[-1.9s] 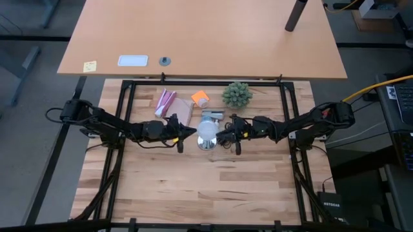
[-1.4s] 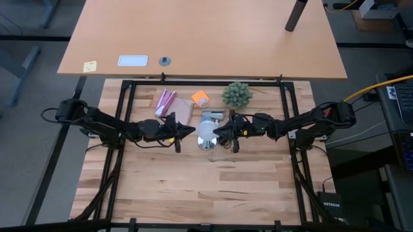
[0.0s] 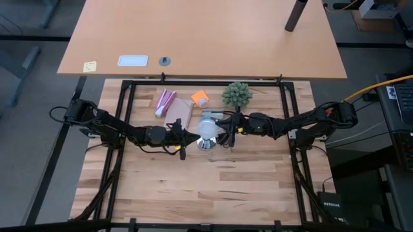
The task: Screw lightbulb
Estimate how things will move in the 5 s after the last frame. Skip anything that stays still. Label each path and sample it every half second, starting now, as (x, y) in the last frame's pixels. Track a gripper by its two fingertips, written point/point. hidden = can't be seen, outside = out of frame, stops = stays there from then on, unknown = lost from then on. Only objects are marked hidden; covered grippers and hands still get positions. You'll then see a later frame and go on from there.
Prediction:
robot's left gripper: (201, 135)/(201, 135) (199, 133)/(199, 133) (199, 132)/(199, 132) (199, 132)/(199, 132) (192, 134)/(192, 134) (191, 139)/(191, 139) (192, 138)/(192, 138) (193, 138)/(193, 138) (194, 141)/(194, 141) (198, 141)/(198, 141) (198, 141)/(198, 141)
robot's right gripper: (215, 125)/(215, 125) (214, 133)/(214, 132) (214, 131)/(214, 130) (214, 125)/(214, 124) (216, 123)/(217, 122) (224, 117)/(224, 116) (240, 113)/(240, 113) (235, 117)/(235, 116) (222, 123)/(223, 122) stops

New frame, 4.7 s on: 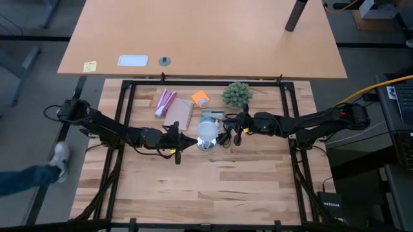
robot's left gripper: (198, 141)/(198, 141) (198, 141)/(198, 141) (198, 137)/(198, 137) (199, 141)/(199, 141) (199, 144)/(199, 144) (200, 139)/(200, 139) (199, 137)/(199, 137) (198, 132)/(198, 132) (198, 132)/(198, 132) (198, 140)/(198, 140) (202, 144)/(202, 144)
robot's right gripper: (223, 121)/(223, 120) (220, 122)/(220, 122) (220, 124)/(220, 123) (219, 127)/(219, 126) (218, 124)/(218, 124) (218, 126)/(218, 125) (217, 130)/(217, 130) (217, 137)/(217, 136) (219, 136)/(219, 135) (225, 126)/(225, 125) (222, 123)/(222, 122)

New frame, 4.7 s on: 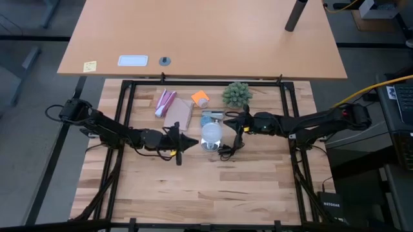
robot's left gripper: (199, 142)/(199, 142) (205, 145)/(205, 145) (206, 140)/(206, 140) (205, 138)/(205, 138) (203, 134)/(203, 134) (203, 136)/(203, 136) (199, 142)/(199, 142) (203, 141)/(203, 141) (204, 137)/(204, 137) (203, 138)/(203, 138) (203, 134)/(203, 134)
robot's right gripper: (224, 122)/(224, 122) (222, 123)/(222, 122) (221, 126)/(221, 126) (221, 130)/(221, 130) (222, 138)/(222, 137) (222, 138)/(222, 137) (230, 126)/(230, 125) (228, 120)/(228, 119) (223, 126)/(223, 126) stops

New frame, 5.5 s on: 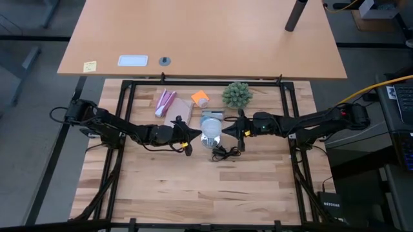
robot's right gripper: (222, 132)/(222, 132) (222, 133)/(222, 133) (224, 123)/(224, 122) (221, 123)/(221, 122) (221, 126)/(221, 125) (220, 130)/(220, 129) (220, 136)/(220, 135) (228, 124)/(228, 123) (221, 123)/(221, 123) (220, 125)/(221, 125) (220, 135)/(220, 134)

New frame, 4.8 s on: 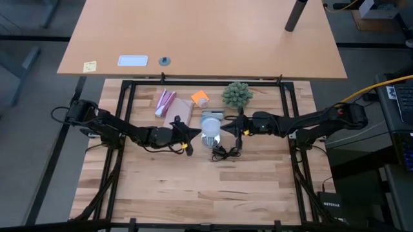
robot's left gripper: (202, 130)/(202, 130) (201, 126)/(201, 126) (199, 131)/(199, 131) (203, 139)/(203, 139) (204, 134)/(204, 134) (202, 128)/(202, 128) (202, 125)/(202, 125) (201, 134)/(201, 134) (204, 140)/(204, 140) (205, 132)/(205, 132) (202, 128)/(202, 128)
robot's right gripper: (220, 130)/(220, 129) (219, 133)/(219, 133) (225, 120)/(225, 119) (223, 120)/(223, 120) (222, 123)/(222, 122) (221, 129)/(221, 128) (220, 132)/(220, 131) (223, 122)/(223, 121) (221, 122)/(221, 121) (220, 123)/(220, 122) (219, 131)/(219, 131)

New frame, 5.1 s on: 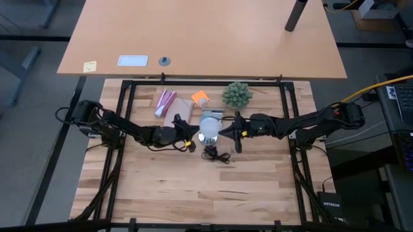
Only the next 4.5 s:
robot's left gripper: (202, 127)/(202, 127) (199, 125)/(199, 125) (197, 133)/(197, 133) (201, 137)/(201, 137) (200, 132)/(200, 132) (200, 126)/(200, 126) (199, 123)/(199, 123) (197, 132)/(197, 132) (201, 135)/(201, 135) (201, 130)/(201, 130)
robot's right gripper: (219, 133)/(219, 133) (219, 131)/(219, 131) (222, 121)/(222, 121) (221, 118)/(222, 117) (221, 123)/(221, 123) (218, 130)/(218, 130) (217, 136)/(217, 135) (226, 122)/(226, 121) (223, 120)/(223, 120) (222, 124)/(222, 124)

